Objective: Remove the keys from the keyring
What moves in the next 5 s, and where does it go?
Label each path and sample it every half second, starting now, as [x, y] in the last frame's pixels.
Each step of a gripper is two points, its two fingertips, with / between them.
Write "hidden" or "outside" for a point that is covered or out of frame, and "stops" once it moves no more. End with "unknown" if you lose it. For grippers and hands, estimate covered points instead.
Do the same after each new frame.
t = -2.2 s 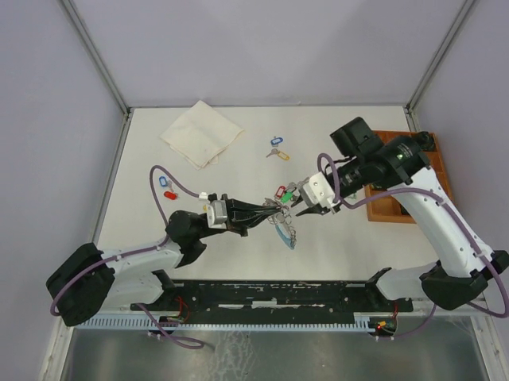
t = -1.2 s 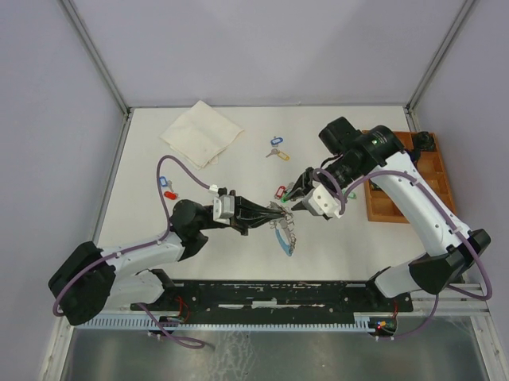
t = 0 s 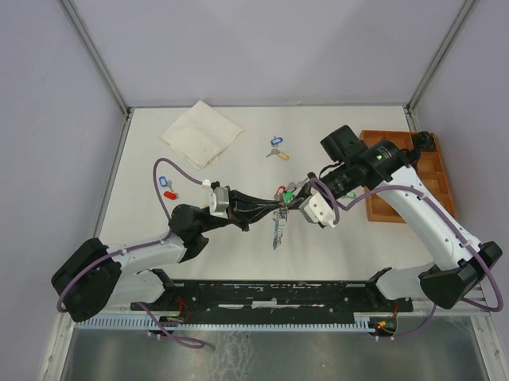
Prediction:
metal keyring holder with blue handle: [279, 225] [280, 222] [283, 219] [284, 221] [280, 221] [277, 219] [288, 219] [298, 217] stops
robot's left gripper: [280, 202]/[280, 202] [280, 198]/[280, 198] [279, 200]/[279, 200] [279, 201]/[279, 201] [278, 198]/[278, 198] [278, 197]/[278, 197] [270, 189]/[276, 206] [265, 189]/[277, 212] [277, 186]/[285, 204] [285, 188]/[289, 197] [289, 192]/[292, 199]
robot's right gripper: [288, 208]/[288, 208] [288, 206]/[286, 203] [293, 189]/[292, 183] [284, 199]/[283, 191] [285, 203]/[283, 194] [281, 199]/[281, 199] [288, 203]/[288, 203] [303, 200]/[303, 200] [301, 196]/[301, 196] [297, 197]/[297, 197] [294, 198]/[294, 198]

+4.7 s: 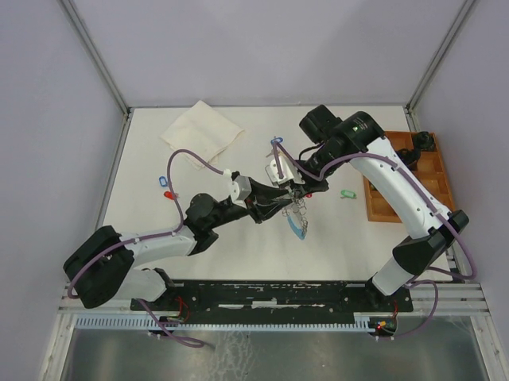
metal keyring holder with blue handle: [296, 216] [293, 217] [294, 217] [293, 218] [291, 219] [285, 218] [279, 218] [280, 216] stops
robot's left gripper: [289, 191]/[292, 199] [290, 194]/[292, 199] [292, 197]/[292, 199] [293, 198]/[293, 198] [285, 197]/[285, 197] [280, 191]/[280, 191] [279, 193]/[279, 193] [285, 192]/[285, 192] stops
robot's right gripper: [296, 198]/[296, 198] [294, 198]/[294, 198] [294, 197]/[294, 197] [294, 198]/[294, 198] [296, 201]/[291, 189] [297, 187]/[295, 175] [295, 185]/[293, 174] [292, 197]/[287, 187] [294, 200]/[291, 194] stops

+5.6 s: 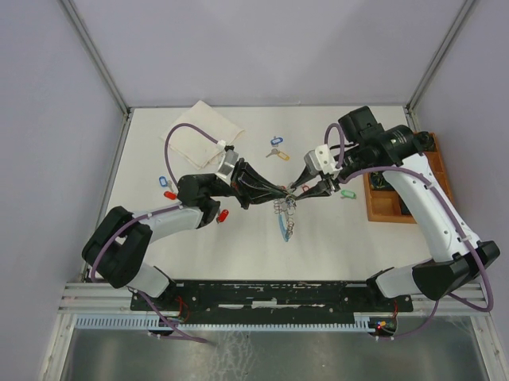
metal keyring holder with blue handle: [285, 216] [282, 214] [280, 213] [285, 206] [281, 201] [275, 201] [275, 202] [272, 204] [274, 208] stops
robot's left gripper: [286, 193]/[286, 193] [287, 194]/[287, 194] [283, 190]/[283, 190] [284, 178]/[284, 178] [277, 170]/[277, 170] [275, 170]/[275, 170] [275, 171]/[275, 171] [273, 174]/[273, 174] [277, 180]/[277, 180] stops
robot's right gripper: [295, 198]/[291, 188] [291, 196]/[291, 196] [289, 193]/[289, 193] [286, 185]/[286, 185] [279, 182]/[279, 182] [277, 185]/[277, 185] [275, 185]/[275, 184] [283, 182]/[283, 179] [283, 176]/[283, 173] [281, 187]/[280, 182] [278, 187]/[278, 187]

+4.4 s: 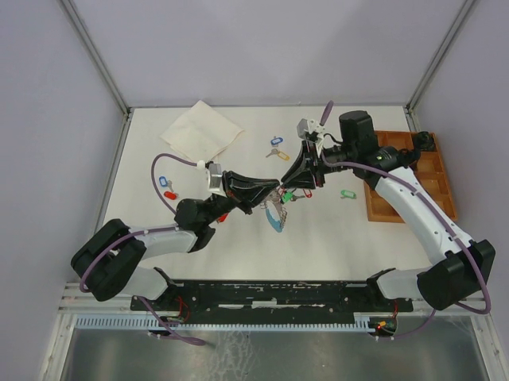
metal keyring holder with blue handle: [274, 210] [274, 210] [281, 209] [308, 211] [309, 194] [306, 190] [307, 192] [304, 195] stops
robot's left gripper: [278, 181]/[278, 181] [278, 180]/[278, 180] [270, 173]/[273, 183] [261, 179]/[268, 194] [287, 190]/[291, 199] [287, 180]/[290, 185] [291, 172]/[294, 177] [292, 170]/[296, 175] [289, 173]/[293, 177] [291, 174]/[294, 179] [294, 178]/[294, 178]
robot's right gripper: [282, 185]/[281, 181] [278, 187]/[278, 187] [284, 191]/[284, 191] [307, 193]/[307, 193] [305, 167]/[305, 167] [299, 168]/[299, 168] [298, 169]/[298, 169] [298, 170]/[298, 170] [298, 171]/[298, 171] [294, 175]/[294, 175] [293, 176]/[293, 176]

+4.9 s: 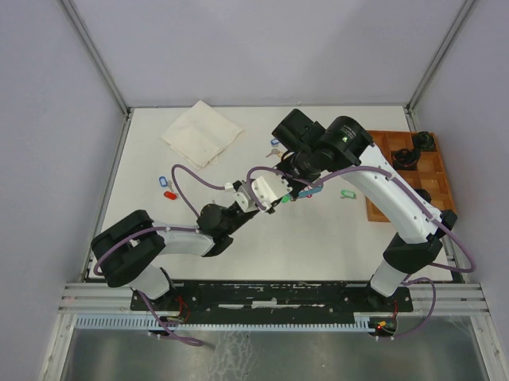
metal keyring holder with blue handle: [304, 190] [296, 198] [293, 213] [291, 229] [291, 237] [291, 238] [290, 240] [288, 239] [282, 236] [274, 233] [273, 233]
robot's left gripper: [291, 174]/[294, 178] [291, 180]/[291, 180] [290, 200]/[290, 200] [289, 224]/[289, 224] [291, 231]/[291, 231] [290, 231]/[290, 231] [290, 231]/[290, 231] [287, 230]/[287, 230] [282, 225]/[282, 225] [270, 223]/[270, 223] [270, 224]/[270, 224]
robot's right gripper: [293, 176]/[293, 176] [297, 179]/[292, 171] [305, 177]/[304, 162] [306, 210]/[297, 193] [294, 218]/[289, 212] [294, 226]/[290, 223] [292, 230]/[291, 229] [292, 230]/[292, 230] [296, 230]/[296, 230] [300, 216]/[300, 216] [300, 219]/[297, 214]

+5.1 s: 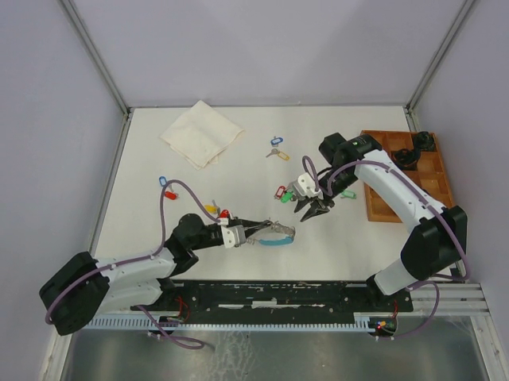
metal keyring holder with blue handle: [273, 233] [278, 228] [280, 234] [282, 240] [282, 241] [283, 243] [284, 242] [282, 241] [290, 243] [286, 239] [288, 234]
robot's left gripper: [270, 223]/[270, 223] [275, 217]/[275, 217] [281, 227]/[281, 227] [282, 230]/[282, 230] [282, 231]/[282, 231] [282, 232]/[282, 232] [282, 232]/[282, 232] [282, 220]/[282, 226] [280, 219]/[280, 226] [272, 209]/[274, 217] [272, 206]/[274, 211]
robot's right gripper: [301, 220]/[295, 213] [289, 222]/[279, 195] [286, 202]/[280, 194] [290, 225]/[283, 219] [289, 229]/[282, 224] [285, 231]/[282, 230] [285, 230]/[285, 230] [289, 226]/[289, 226] [291, 224]/[291, 224] [292, 222]/[292, 222] [289, 215]/[289, 215]

